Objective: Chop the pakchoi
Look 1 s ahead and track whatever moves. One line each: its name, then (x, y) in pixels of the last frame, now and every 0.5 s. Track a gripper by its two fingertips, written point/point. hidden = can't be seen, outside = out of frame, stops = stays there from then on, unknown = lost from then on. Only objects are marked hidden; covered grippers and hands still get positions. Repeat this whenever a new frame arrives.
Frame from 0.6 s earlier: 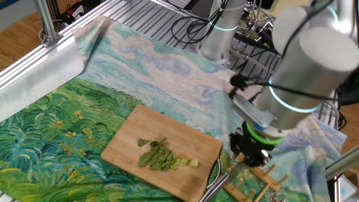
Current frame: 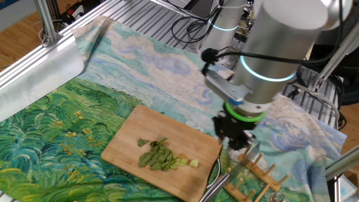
gripper: (230, 147)/(224, 143) (204, 140)/(203, 140) (186, 144)/(186, 144)

